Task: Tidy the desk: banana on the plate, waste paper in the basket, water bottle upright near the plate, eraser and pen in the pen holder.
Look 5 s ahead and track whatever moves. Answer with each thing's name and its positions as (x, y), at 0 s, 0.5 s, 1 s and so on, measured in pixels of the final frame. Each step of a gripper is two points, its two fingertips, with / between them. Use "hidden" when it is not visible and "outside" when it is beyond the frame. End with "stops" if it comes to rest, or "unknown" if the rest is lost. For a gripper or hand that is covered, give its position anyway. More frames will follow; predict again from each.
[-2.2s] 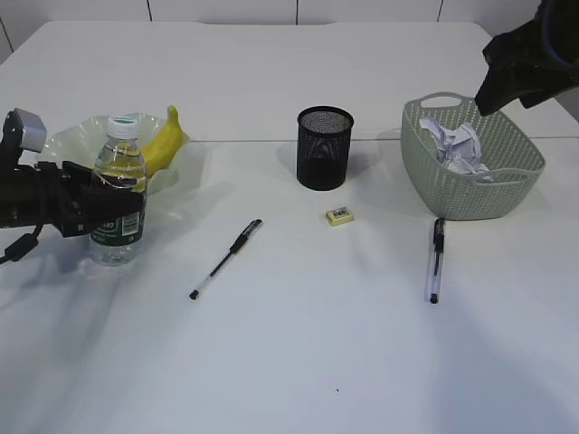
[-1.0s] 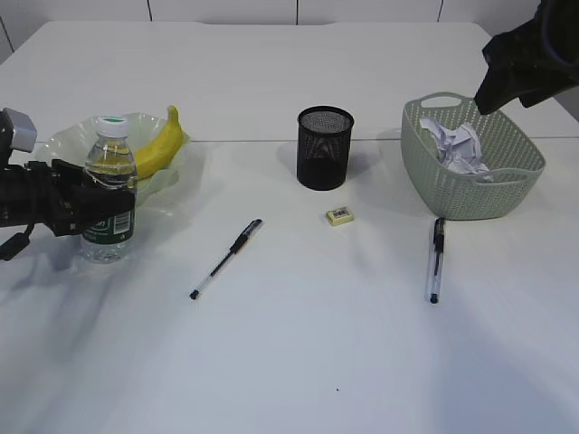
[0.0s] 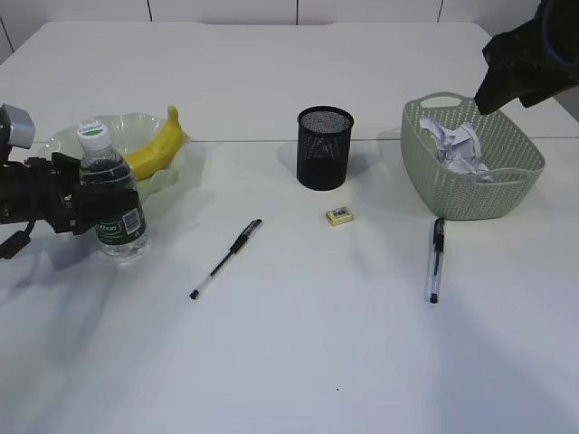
robot's left gripper: (117, 176)/(133, 198) (112, 157)/(129, 182) (103, 130)/(122, 157) (90, 90)/(111, 120) outside/(64, 10) outside outside/(27, 80) outside outside outside outside
robot's right gripper: (484, 108)/(520, 101) (484, 108)/(520, 101) (484, 108)/(520, 101) (484, 109)/(520, 102) (484, 109)/(520, 102) (503, 79)/(541, 71) (502, 82)/(542, 73) (521, 146)/(563, 134) (458, 176)/(496, 161) (384, 188)/(417, 177) (337, 186)/(366, 178)

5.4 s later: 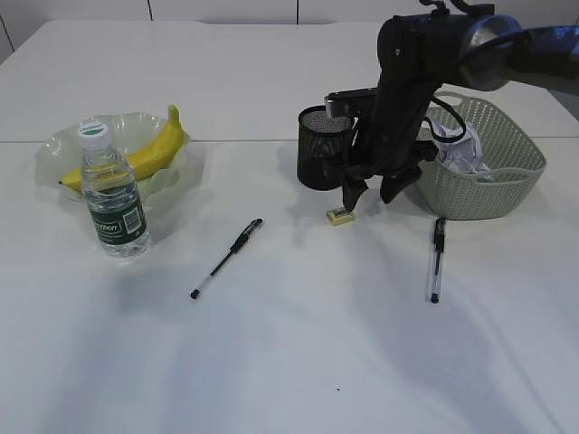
small yellow eraser: (339, 216) (339, 216) (339, 216) (339, 216) (341, 217) (342, 218) (343, 219) (344, 219) (345, 219) (346, 219) (345, 192)
robot's right gripper: (351, 208)/(383, 199) (342, 199)/(374, 193) (328, 205)/(360, 197) (329, 222)/(360, 214) (329, 229)/(360, 220) (329, 227)/(357, 219) (332, 226)/(353, 221) (335, 225)/(351, 221) (335, 226)/(351, 222) (338, 227)/(354, 223) (336, 208)/(352, 204)

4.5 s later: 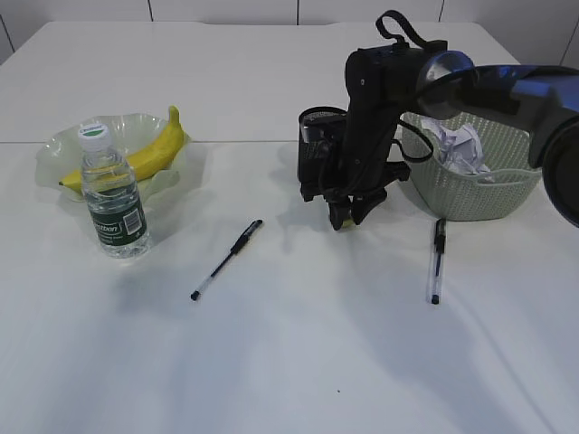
small yellow eraser: (346, 220) (345, 194) (345, 165) (348, 137) (347, 118) (334, 116) (330, 118) (332, 108) stops
robot's right gripper: (338, 228)/(354, 223) (336, 209)/(352, 204) (336, 172)/(353, 168) (340, 143)/(357, 139) (339, 119)/(357, 115) (324, 116)/(341, 112) (317, 119)/(332, 116) (327, 111)/(343, 108) (327, 109)/(343, 107) (322, 107)/(338, 105) (321, 113)/(337, 111)

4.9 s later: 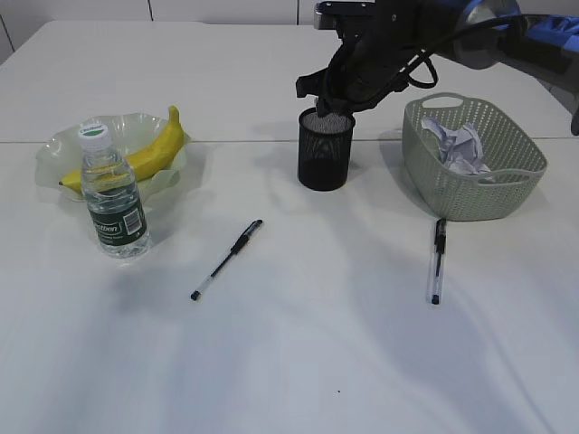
robot's right gripper: (321, 113)/(337, 111) (321, 113)/(337, 112) (317, 114)/(334, 112) (315, 114)/(336, 111) (313, 109)/(338, 106) (340, 79)/(368, 74) (363, 30)/(396, 27) (404, 81)/(438, 73) (429, 231)/(460, 221) (453, 268)/(486, 270) (408, 196)/(439, 197)

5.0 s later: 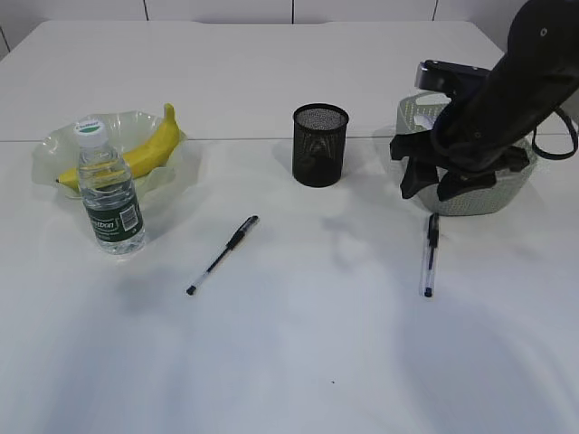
black and clear pen: (431, 256) (431, 256) (431, 256) (431, 256) (431, 256) (431, 256) (431, 256) (430, 256) (419, 254) (415, 205) (400, 113)
robot's right gripper: (409, 199)/(440, 200) (424, 238)/(457, 242) (424, 230)/(455, 231) (418, 244)/(448, 246) (426, 245)/(451, 248) (422, 252)/(444, 255) (422, 258)/(443, 261) (430, 259)/(435, 260) (420, 262)/(423, 263) (418, 217)/(421, 217) (394, 131)/(396, 131)

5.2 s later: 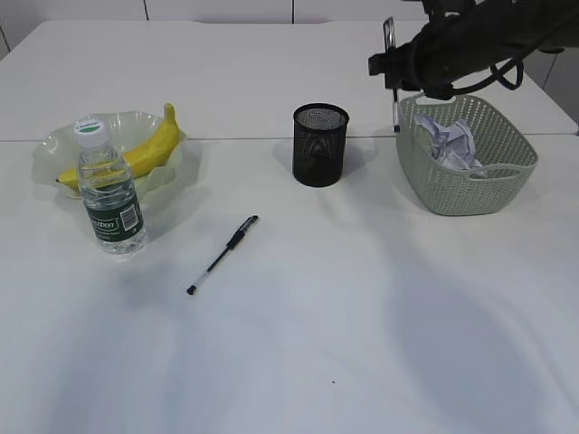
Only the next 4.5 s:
black and clear pen: (394, 75) (364, 44) (336, 47) (326, 60) (319, 74) (317, 100) (316, 123) (317, 128) stops
robot's right gripper: (389, 87)/(392, 87) (362, 47)/(364, 46) (327, 47)/(330, 47) (319, 80)/(321, 79) (314, 85)/(316, 85) (313, 86)/(318, 84) (312, 86)/(318, 85) (313, 72)/(320, 71) (349, 40)/(358, 39) (388, 106)/(399, 105)

